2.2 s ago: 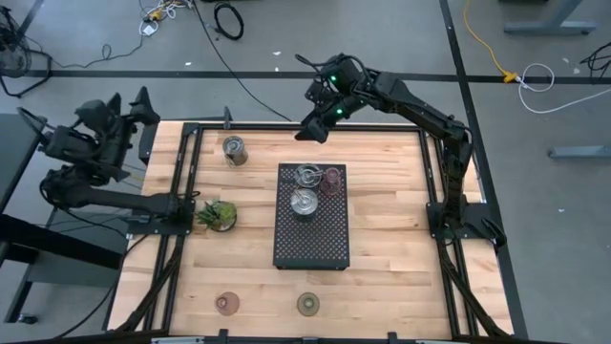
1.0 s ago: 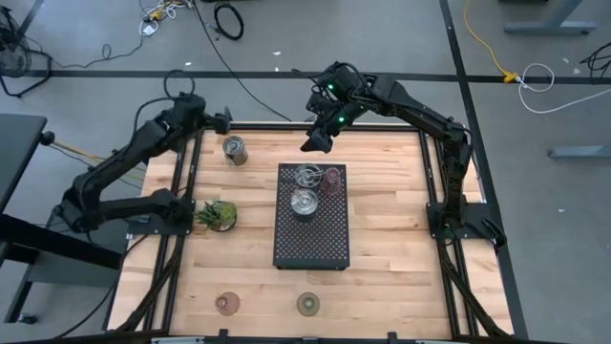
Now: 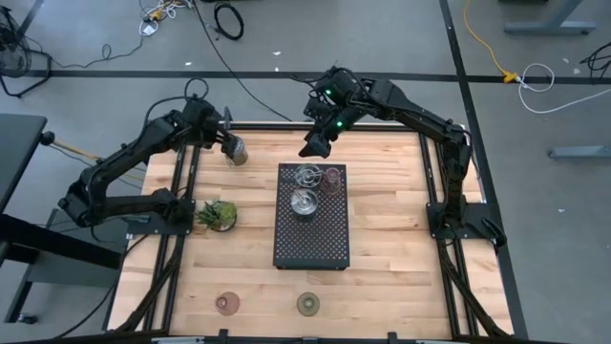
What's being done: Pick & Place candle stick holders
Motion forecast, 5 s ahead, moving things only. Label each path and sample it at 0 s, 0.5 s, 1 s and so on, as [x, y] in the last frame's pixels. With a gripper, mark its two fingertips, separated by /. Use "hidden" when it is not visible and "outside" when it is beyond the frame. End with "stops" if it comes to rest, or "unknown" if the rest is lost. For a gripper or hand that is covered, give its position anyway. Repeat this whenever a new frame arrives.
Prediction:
clear glass candle holder: [235, 151] [235, 151] [235, 151] [235, 151] [236, 151] [237, 151] [238, 151] [241, 151] [241, 152] [236, 160] [242, 171]
robot's left gripper: [220, 135]/[238, 142] [213, 133]/[233, 142] [224, 136]/[242, 145] [222, 136]/[242, 144] [225, 142]/[243, 151] [227, 140]/[246, 148] [226, 141]/[245, 149] [231, 145]/[249, 154] [233, 145]/[250, 153] [228, 152]/[244, 161] [234, 165]/[249, 172]
robot's right gripper: [299, 155]/[306, 140] [299, 155]/[306, 141] [298, 155]/[305, 141] [297, 154]/[305, 140] [297, 155]/[305, 141] [297, 155]/[305, 141] [297, 158]/[304, 143] [297, 158]/[304, 143] [297, 157]/[304, 143] [299, 153]/[307, 138] [312, 138]/[325, 124]

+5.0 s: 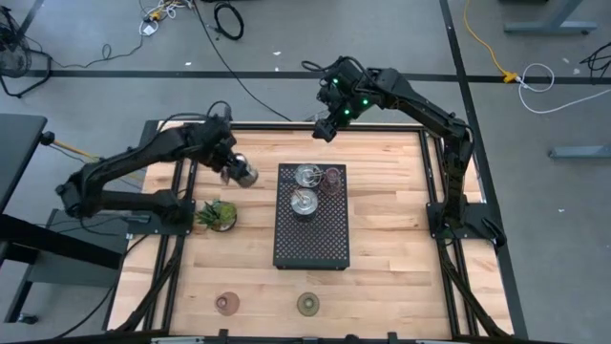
clear glass candle holder: [242, 171] [249, 183] [275, 219] [287, 228] [300, 238] hidden hidden hidden hidden hidden hidden
robot's left gripper: [234, 165]/[249, 172] [242, 177]/[254, 189] [267, 210]/[282, 226] [286, 227]/[303, 243] stops
robot's right gripper: [312, 138]/[325, 124] [319, 128]/[334, 116] [331, 124]/[345, 112] [336, 123]/[348, 108] stops

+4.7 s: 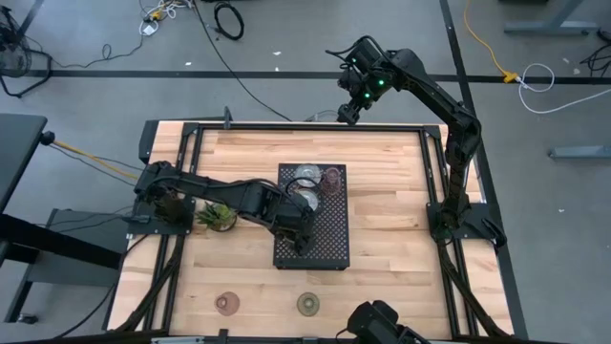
robot's left gripper: [289, 225]/[308, 243] [290, 227]/[307, 246] [291, 224]/[309, 242] [289, 215]/[308, 233] [286, 212]/[305, 231] [283, 210]/[302, 229] [252, 230]/[267, 254] [225, 268]/[243, 292] [208, 299]/[229, 319] [213, 303]/[232, 323] [226, 297]/[246, 316]
robot's right gripper: [338, 122]/[349, 107] [337, 121]/[348, 106] [336, 120]/[348, 105] [336, 120]/[347, 105] [336, 120]/[347, 104] [336, 120]/[347, 105] [336, 120]/[348, 105] [335, 120]/[347, 105] [331, 123]/[344, 113] [326, 119]/[340, 111] [324, 118]/[337, 108]

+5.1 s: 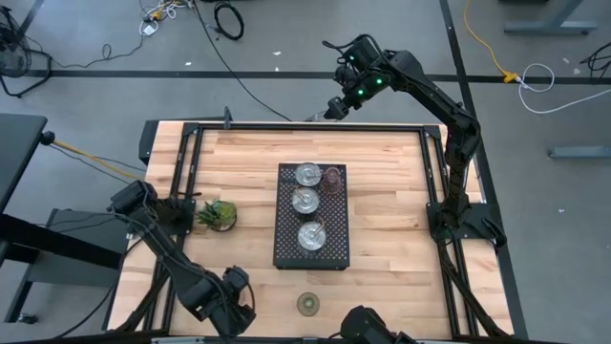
pink glass candle holder: hidden [235, 308] [237, 309] [237, 311] [235, 305] [233, 299] [236, 296] [237, 296] [240, 293] stops
robot's left gripper: [224, 296]/[244, 315] [219, 289]/[239, 308] [217, 297]/[237, 316] [220, 294]/[239, 313] [216, 300]/[237, 317] [219, 301]/[237, 319] [229, 307]/[246, 325] [230, 308]/[247, 327] [238, 303]/[255, 321] [241, 313]/[259, 330] [232, 309]/[250, 326]

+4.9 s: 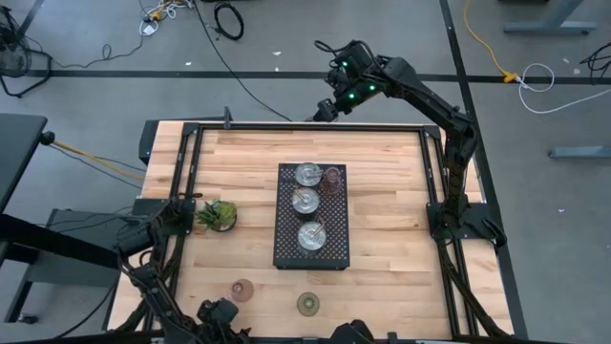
pink glass candle holder: [243, 290] [243, 290] [243, 290] [245, 290] [247, 286] [243, 280] [240, 274] [237, 263] [236, 244] [254, 229] [265, 225]
robot's left gripper: [234, 312]/[252, 329] [225, 290]/[245, 305] [238, 282]/[255, 296] [242, 283]/[253, 292] [246, 283]/[252, 289] [245, 283]/[251, 288] [242, 275]/[248, 282] [237, 254]/[242, 262] [233, 235]/[235, 245] [252, 221]/[254, 231] [264, 214]/[266, 224]
robot's right gripper: [313, 120]/[327, 112] [310, 120]/[325, 112] [309, 119]/[324, 111] [308, 118]/[323, 110] [308, 118]/[323, 110] [309, 119]/[323, 110] [298, 124]/[307, 116] [285, 156]/[282, 149] [272, 202]/[266, 186] [264, 225]/[258, 210] [260, 225]/[256, 208]

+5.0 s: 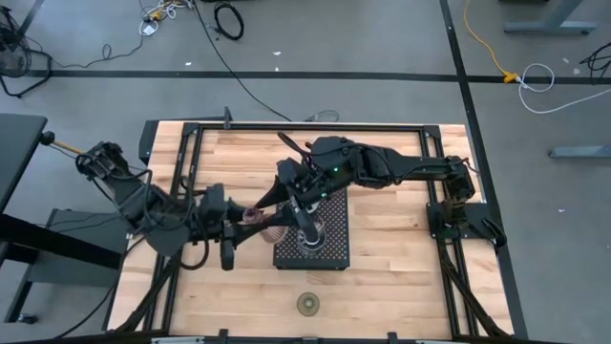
pink glass candle holder: [265, 225] [266, 226] [265, 227] [265, 227] [265, 227] [265, 228] [265, 228] [265, 226] [266, 221] [266, 217] [281, 210]
robot's right gripper: [260, 225]/[256, 208] [255, 227]/[251, 211] [254, 231]/[251, 216] [255, 233]/[251, 217] [255, 236]/[250, 217] [254, 233]/[250, 213] [249, 233]/[246, 217] [249, 231]/[248, 222] [252, 223]/[250, 215] [254, 214]/[253, 205] [268, 206]/[267, 197]

